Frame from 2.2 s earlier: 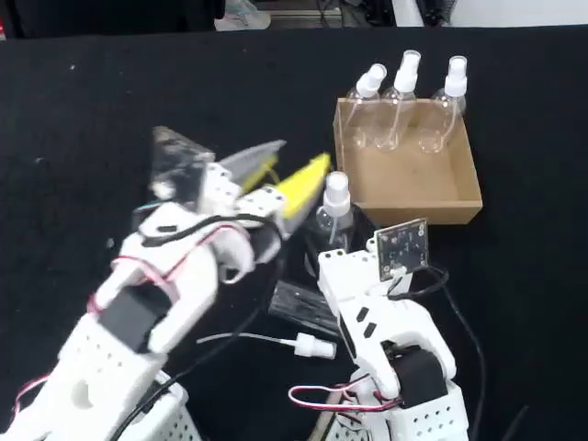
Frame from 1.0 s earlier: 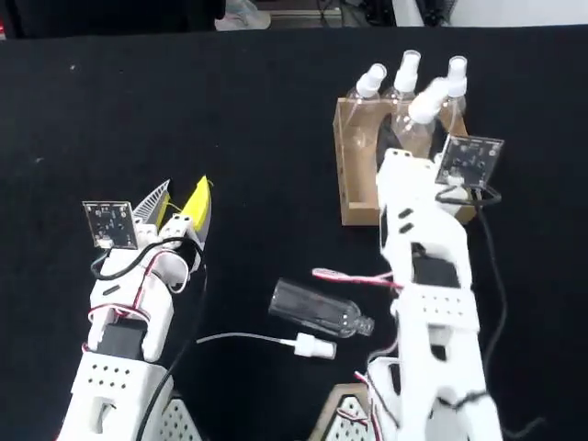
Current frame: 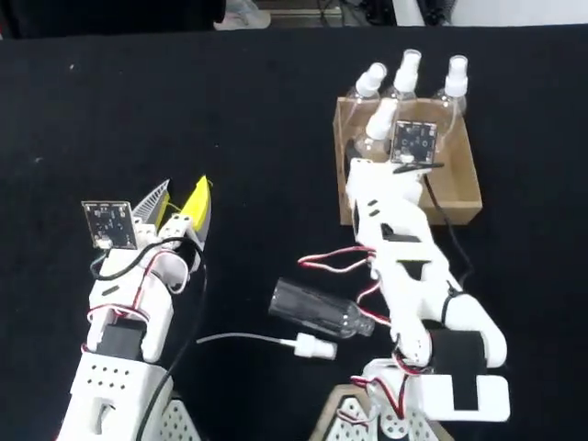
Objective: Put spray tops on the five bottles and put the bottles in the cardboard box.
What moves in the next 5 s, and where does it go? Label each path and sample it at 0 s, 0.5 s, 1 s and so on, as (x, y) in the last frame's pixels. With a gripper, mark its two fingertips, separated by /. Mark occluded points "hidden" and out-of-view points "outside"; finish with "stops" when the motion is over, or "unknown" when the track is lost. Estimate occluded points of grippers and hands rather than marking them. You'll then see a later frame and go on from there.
clear bottle with white spray top: (376, 145) (373, 152) (371, 158) (373, 159) (375, 161) (378, 165) stops
left gripper: (170, 179)/(205, 175) (170, 179)/(205, 175) (170, 179)/(205, 175) (170, 179)/(205, 175) (170, 179)/(205, 175) (170, 179)/(205, 175) (170, 178)/(204, 174) (169, 176)/(204, 172) (169, 176)/(204, 172) (170, 179)/(205, 175) (147, 179)/(182, 173)
right gripper: (351, 140)/(397, 140) (349, 145)/(395, 146) (348, 151)/(395, 152) (351, 152)/(398, 152) (353, 153)/(401, 154) (344, 163)/(399, 162) (346, 162)/(403, 162) (349, 162)/(406, 162) (358, 169)/(418, 169) (375, 190)/(438, 188) (305, 222)/(349, 192)

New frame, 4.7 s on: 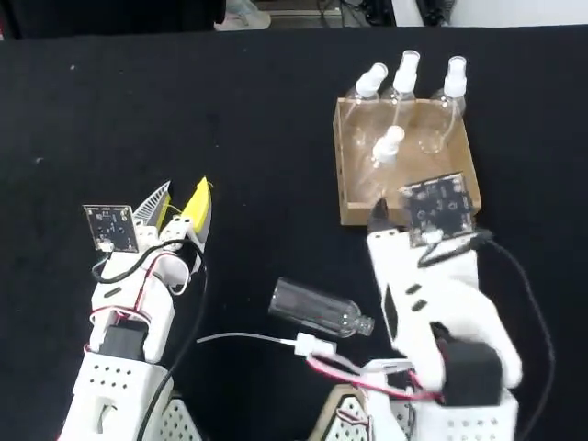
clear plastic bottle: (320, 309) (320, 309) (320, 308) (312, 297) (280, 249) hidden (286, 209) hidden hidden hidden (282, 211)
left gripper: (170, 180)/(205, 176) (137, 180)/(172, 171) (129, 181)/(162, 169) (124, 180)/(157, 168) (102, 182)/(132, 165) (84, 184)/(113, 164) (55, 186)/(82, 161) (32, 189)/(55, 161) (23, 193)/(43, 162) stops
right gripper: (381, 198)/(446, 196) (283, 248)/(316, 209) (297, 320)/(314, 281) (295, 308)/(311, 277) (264, 253)/(290, 232) (250, 217)/(283, 200) (262, 213)/(297, 196) (264, 218)/(299, 195) (263, 223)/(296, 191) (275, 214)/(304, 183) (287, 204)/(312, 176)

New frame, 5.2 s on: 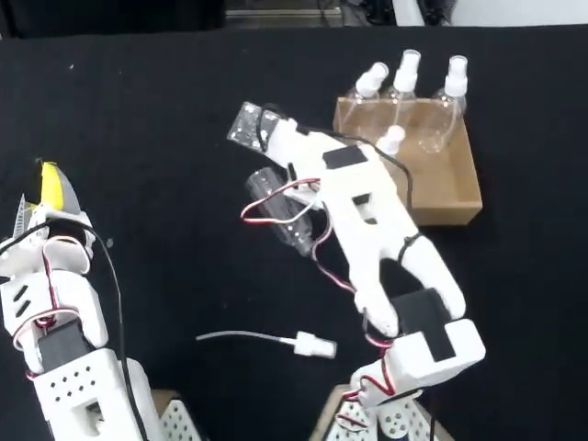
clear plastic bottle: (282, 211) (269, 219) (220, 232) (188, 233) (170, 233) (173, 231) (174, 230) hidden hidden (261, 219) (261, 219)
left gripper: (23, 194)/(43, 163) (23, 194)/(43, 163) (23, 194)/(43, 163) (9, 213)/(20, 187) (0, 225)/(6, 201) outside outside outside outside outside outside
right gripper: (292, 200)/(315, 173) (281, 210)/(304, 182) (237, 233)/(252, 200) (208, 249)/(209, 205) (189, 257)/(173, 203) (186, 251)/(147, 193) (191, 243)/(151, 207) (191, 247)/(172, 210) (218, 241)/(223, 207) (246, 232)/(270, 203) (249, 233)/(271, 204)

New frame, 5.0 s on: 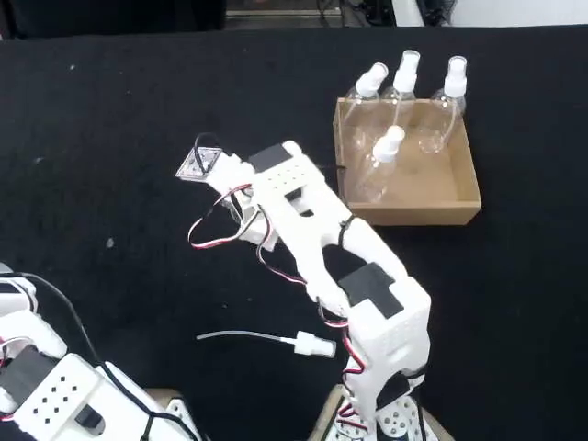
clear plastic bottle: (261, 219) (273, 222) (367, 204) (461, 186) (520, 176) (524, 177) (524, 177) (524, 177) (439, 116) (394, 143) (348, 171)
left gripper: outside outside outside outside (288, 323)/(287, 368) (304, 324)/(304, 363) (311, 331)/(311, 365) (309, 336)/(309, 355) (223, 230)/(239, 243) (213, 158)/(235, 165) (202, 87)/(232, 87)
right gripper: (249, 233)/(271, 204) (263, 237)/(285, 208) (353, 215)/(385, 199) (442, 193)/(486, 191) (499, 181)/(548, 188) (503, 183)/(552, 189) (503, 183)/(552, 189) (503, 183)/(552, 189) (411, 134)/(470, 130) (365, 156)/(422, 149) (320, 178)/(373, 168)

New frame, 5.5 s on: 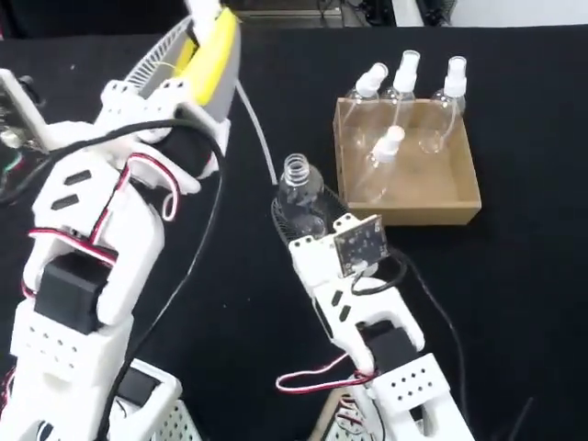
clear plastic bottle: (302, 198) (302, 198) (302, 198) (302, 198) (302, 198) (302, 198) (406, 186) (510, 174) (560, 189) (576, 223) (580, 241)
white spray top with tube: (229, 66) (277, 72) (277, 67) (271, 68) (283, 108) (295, 147) (410, 147) (525, 147) hidden hidden hidden
left gripper: (192, 16)/(229, 8) (250, 29)/(288, 31) (251, 26)/(289, 30) (244, 28)/(283, 34) (260, 70)/(299, 78) (276, 111)/(315, 122) (234, 130)/(274, 136) (191, 148)/(232, 149) (181, 159)/(222, 159) (191, 166)/(232, 167) (196, 168)/(236, 170)
right gripper: (275, 199)/(324, 186) (275, 199)/(324, 186) (275, 199)/(324, 186) (275, 199)/(324, 186) (275, 199)/(324, 186) (275, 199)/(324, 186) (378, 178)/(431, 180) (482, 156)/(538, 173) (537, 165)/(583, 193) (560, 196)/(586, 231) (568, 214)/(586, 250)

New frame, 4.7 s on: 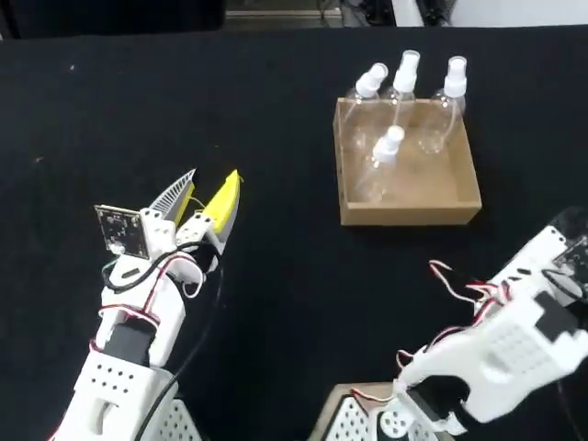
clear plastic bottle: (582, 237) (579, 243) (577, 250) (576, 251) (579, 246) (583, 240) (582, 236) (580, 234) hidden (501, 145) (471, 150)
white spray top with tube: hidden hidden hidden hidden hidden hidden hidden hidden hidden (514, 117) (482, 121)
right gripper: (570, 209)/(586, 246) (567, 217)/(586, 252) (564, 226)/(586, 258) (564, 229)/(586, 261) (567, 224)/(586, 257) (570, 219)/(586, 254) (570, 214)/(586, 250) (574, 201)/(586, 240) (549, 158)/(571, 191) (479, 116)/(526, 134) (452, 119)/(497, 136)

